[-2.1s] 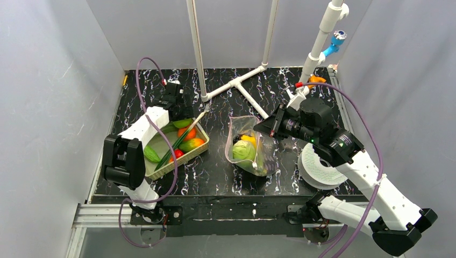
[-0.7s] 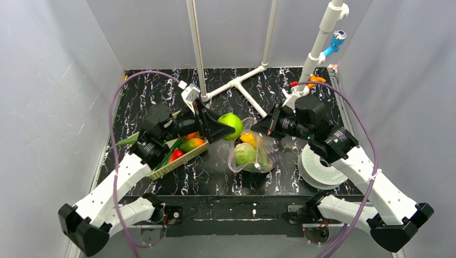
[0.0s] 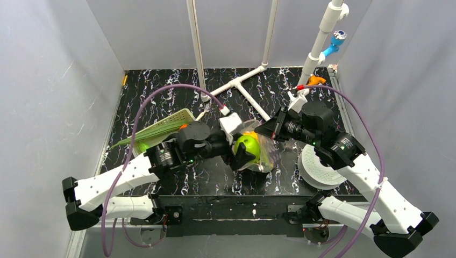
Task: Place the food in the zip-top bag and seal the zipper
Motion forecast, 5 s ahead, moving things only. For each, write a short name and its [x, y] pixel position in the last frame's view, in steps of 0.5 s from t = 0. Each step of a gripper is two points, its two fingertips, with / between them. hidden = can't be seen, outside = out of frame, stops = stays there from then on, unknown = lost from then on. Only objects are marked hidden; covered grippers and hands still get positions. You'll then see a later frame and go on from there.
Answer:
green apple: [247, 147] [249, 154] [249, 155] stops
robot's left gripper: [246, 137]/[255, 154] [242, 133]/[253, 152] [239, 128]/[253, 149] [213, 112]/[233, 133] [196, 109]/[220, 125] [188, 114]/[211, 126] [156, 126]/[179, 127] [143, 150]/[163, 142] [143, 158]/[157, 143] [148, 161]/[159, 146] [153, 161]/[160, 150]

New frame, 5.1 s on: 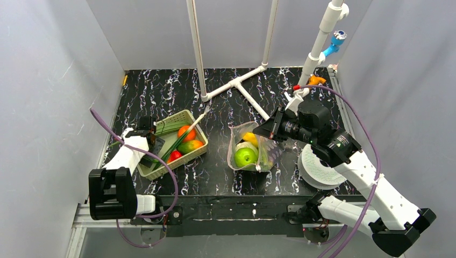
light green cucumber: hidden hidden hidden hidden [187, 120] [219, 118] [241, 143] [237, 151] [242, 143] [249, 144] [255, 143]
robot's left gripper: [152, 162]/[160, 150] [155, 156]/[158, 151] [158, 151]/[161, 147] [172, 144]/[174, 139] [183, 133]/[186, 128] [222, 127]/[223, 129] [229, 157]/[231, 159] [223, 159]/[226, 160] [233, 149]/[236, 150] [235, 139]/[243, 142] [222, 145]/[230, 148]

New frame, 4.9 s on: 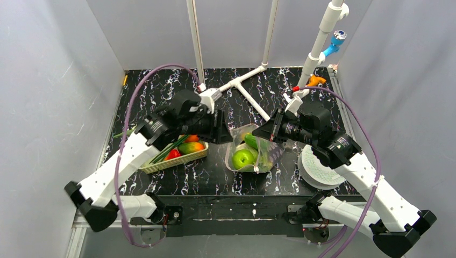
green apple: [243, 160] [243, 160] [250, 154] [241, 149] [241, 146] [242, 141] [239, 137] [238, 140] [238, 144] [240, 149] [240, 150]
light green cucumber: [255, 143] [255, 143] [258, 140] [240, 139] [237, 137] [235, 133] [233, 130] hidden hidden hidden hidden
clear zip-top bag: [252, 149] [252, 149] [252, 144] [236, 147] [232, 146] [233, 144] [233, 143] [236, 148] [237, 153] stops
pale green cabbage: [246, 154] [246, 154] [247, 151] [229, 156] [225, 156] [226, 153] [228, 151] [230, 155] [231, 158] stops
robot's left gripper: [225, 136]/[233, 140] [230, 150]/[236, 152] [239, 139]/[239, 139] [227, 133]/[227, 133] [224, 127]/[224, 127] [223, 126]/[223, 126] [217, 126]/[219, 126] [239, 128]/[240, 144] [260, 136]/[254, 160] [256, 136]/[253, 153] [248, 145]/[248, 145]
robot's right gripper: [253, 132]/[253, 132] [253, 132]/[253, 132] [257, 124]/[257, 124] [248, 135]/[253, 133] [253, 155]/[260, 140] [240, 166]/[251, 149] [251, 145]/[252, 144] [250, 147]/[250, 146] [249, 152]/[250, 151] [249, 153]/[250, 151] [248, 153]/[252, 147]

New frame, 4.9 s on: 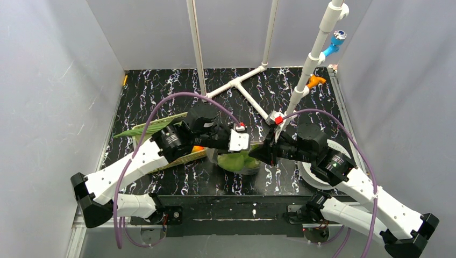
green apple: [240, 150] [241, 150] [241, 150] [239, 149] [233, 147] [231, 146] [231, 146] [233, 147] [240, 148] [244, 151] [244, 155]
light green cucumber: hidden hidden hidden hidden [226, 140] [226, 140] [226, 141] [228, 142] [236, 144] [239, 147] [236, 152]
clear zip-top bag: [235, 156] [237, 156] [237, 155] [236, 155] [231, 153] [229, 152] [229, 152] [231, 153] [238, 154] [242, 157] [243, 162]
pale green cabbage: [231, 159] [232, 159] [232, 158] [231, 159] [230, 160] [230, 161] [230, 161] [232, 162] [240, 162] [245, 166] [246, 173]
yellow pepper: hidden hidden hidden hidden [220, 148] [220, 148] [220, 149] [222, 150] [228, 152] [231, 157] [231, 164]
robot's left gripper: [251, 143]/[250, 147] [248, 143]/[248, 143] [247, 142]/[247, 142] [249, 141]/[248, 154] [267, 132]/[264, 153] [267, 145]/[266, 150] [267, 141]/[265, 152] [263, 147]/[263, 148] [263, 144]/[263, 145] [247, 143]/[247, 144] [216, 150]/[216, 152]
robot's right gripper: [249, 153]/[250, 152] [252, 152]/[257, 144] [255, 150]/[257, 147] [255, 148]/[255, 148] [253, 151]/[253, 151] [254, 151]/[254, 151] [253, 152]/[253, 152] [254, 152]/[254, 152] [257, 148]/[257, 148] [270, 140]/[270, 140] [271, 138]/[271, 138]

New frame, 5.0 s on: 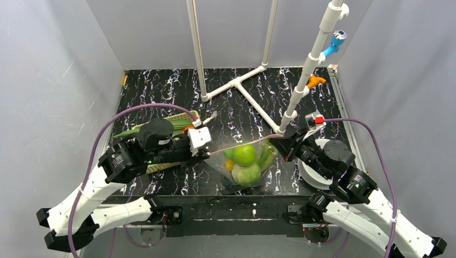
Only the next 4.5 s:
green apple: [244, 155] [242, 149] [243, 125] [243, 114] [238, 133] [240, 156] [243, 161] stops
light green cucumber: [236, 153] [235, 149] [237, 128] [240, 115] [240, 130] [244, 140] [245, 144] stops
clear zip-top bag: [243, 162] [243, 158] [246, 135] [247, 120] [243, 134] [246, 144] [249, 146] [250, 148] stops
pale green cabbage: [246, 173] [246, 168] [247, 145] [246, 128] [242, 138] [246, 148] stops
yellow pepper: [231, 165] [231, 160] [233, 138] hidden hidden [238, 131] [239, 133] stops
robot's left gripper: [210, 153]/[211, 154] [206, 153]/[207, 154] [221, 109]/[222, 110] [220, 100]/[221, 101] [216, 131]/[223, 143] [216, 142]/[221, 161] [213, 141]/[219, 159] [199, 132]/[211, 148] [176, 128]/[192, 142] [124, 115]/[150, 129]
robot's right gripper: [271, 138]/[271, 138] [269, 136]/[269, 136] [267, 105]/[267, 105] [264, 97]/[264, 97] [264, 132]/[266, 131] [271, 146]/[277, 147] [276, 151]/[293, 157] [250, 154]/[264, 153] [265, 151]/[281, 152] [309, 130]/[330, 131]

